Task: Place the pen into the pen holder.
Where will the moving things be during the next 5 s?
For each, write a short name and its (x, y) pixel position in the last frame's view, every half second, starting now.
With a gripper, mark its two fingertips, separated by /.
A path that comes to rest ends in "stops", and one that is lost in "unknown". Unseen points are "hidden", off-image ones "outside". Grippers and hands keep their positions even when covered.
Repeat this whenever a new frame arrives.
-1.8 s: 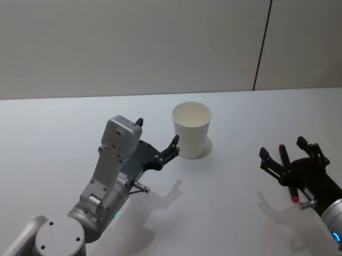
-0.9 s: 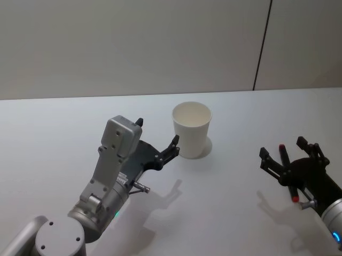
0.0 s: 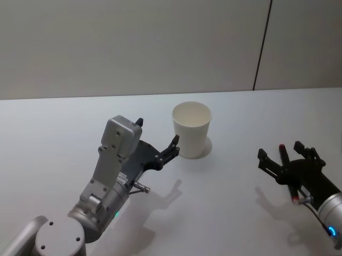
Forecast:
black marker with red ends: (289, 173) (289, 173) (289, 173) (289, 173) (289, 173) (289, 173) (289, 173) (289, 173) (295, 172) (294, 169) (288, 153)
robot's right gripper: (260, 154)/(295, 145) (261, 154)/(295, 148) (263, 153)/(296, 149) (269, 152)/(301, 149) (271, 150)/(303, 146) (265, 151)/(296, 147) (264, 155)/(294, 151) (273, 157)/(293, 154) (285, 159)/(291, 158) (284, 155)/(289, 154) (278, 139)/(283, 138)

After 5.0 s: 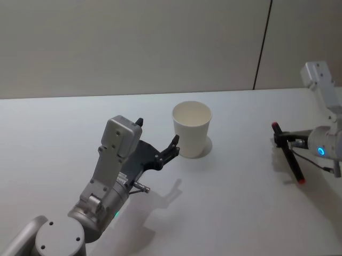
black marker with red ends: (288, 153) (280, 137) (273, 120) (265, 104) (256, 87) (249, 72) (234, 68) (215, 71) (196, 74) (185, 76) (184, 79)
robot's right gripper: (278, 139)/(283, 138) (270, 122)/(276, 120) (264, 105)/(270, 103) (256, 87)/(262, 85) (247, 70)/(254, 67) (240, 54)/(247, 50) (236, 50)/(243, 46) (216, 55)/(223, 51) (189, 60)/(195, 57) (175, 64)/(180, 60) (175, 66)/(181, 62)

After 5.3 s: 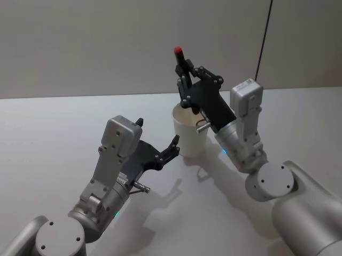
black marker with red ends: (187, 81) (184, 114) (200, 121) (196, 120) stops
robot's left gripper: (140, 123)/(174, 140) (140, 123)/(174, 140) (140, 123)/(174, 140) (140, 123)/(174, 140) (140, 123)/(174, 140) (140, 123)/(174, 140) (140, 123)/(174, 140) (140, 123)/(174, 140) (140, 123)/(175, 140) (136, 124)/(170, 141) (122, 130)/(156, 146)
robot's right gripper: (179, 67)/(185, 64) (175, 72)/(190, 63) (168, 78)/(198, 60) (173, 80)/(206, 62) (198, 86)/(232, 69) (228, 100)/(263, 85) (252, 120)/(287, 108) (267, 139)/(302, 127) (273, 147)/(307, 135) (274, 150)/(309, 138) (274, 150)/(309, 138)

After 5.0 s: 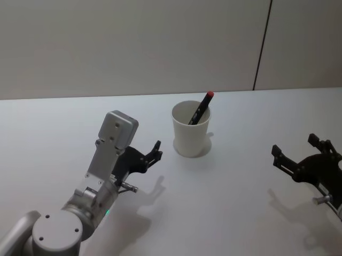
black and silver ballpoint pen: hidden hidden (106, 173) (106, 173) (106, 173) (106, 173) (105, 173) (102, 172) (98, 170) (98, 166) (103, 148)
robot's left gripper: (122, 130)/(156, 146) (102, 139)/(136, 152) (84, 155)/(119, 164) (80, 169)/(115, 174) (81, 174)/(116, 177) (84, 178)/(112, 179) (85, 180)/(105, 181) (85, 182)/(101, 182) (90, 182)/(96, 182) (91, 179)/(97, 179) (95, 162)/(101, 162)

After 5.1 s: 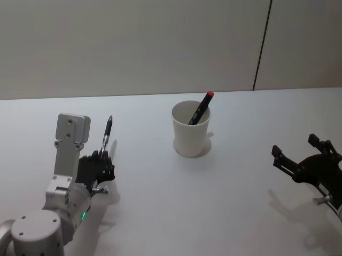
black and silver ballpoint pen: (104, 144) (119, 123) (139, 112) (161, 121) (184, 129) (206, 138) (210, 139) (214, 141) stops
robot's left gripper: (97, 157)/(103, 157) (109, 137)/(116, 138) (128, 125)/(134, 128) (149, 126)/(154, 131) (173, 137)/(177, 143) (186, 147)/(189, 154) (190, 151)/(193, 157) stops
robot's right gripper: (274, 151)/(309, 139) (274, 151)/(309, 139) (274, 151)/(309, 139) (274, 151)/(309, 139) (274, 151)/(309, 139) (274, 151)/(309, 139) (274, 151)/(309, 139) (273, 150)/(307, 138) (267, 150)/(297, 138) (257, 152)/(280, 138) (244, 151)/(261, 137)

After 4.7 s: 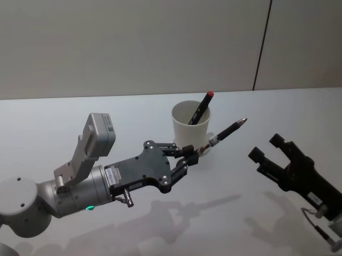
black marker with red ends: (194, 119) (194, 119) (194, 119) (194, 119) (194, 119) (194, 119) (190, 119) (188, 119) (187, 119) (190, 119) (195, 118)
robot's right gripper: (252, 153)/(273, 139) (239, 148)/(254, 135) (225, 147)/(236, 133) (220, 145)/(227, 130) (228, 142)/(233, 127) (232, 139)/(236, 124) (226, 136)/(229, 124) (223, 132)/(224, 126) (223, 130)/(223, 128) (222, 129)/(223, 127) (230, 125)/(231, 122)

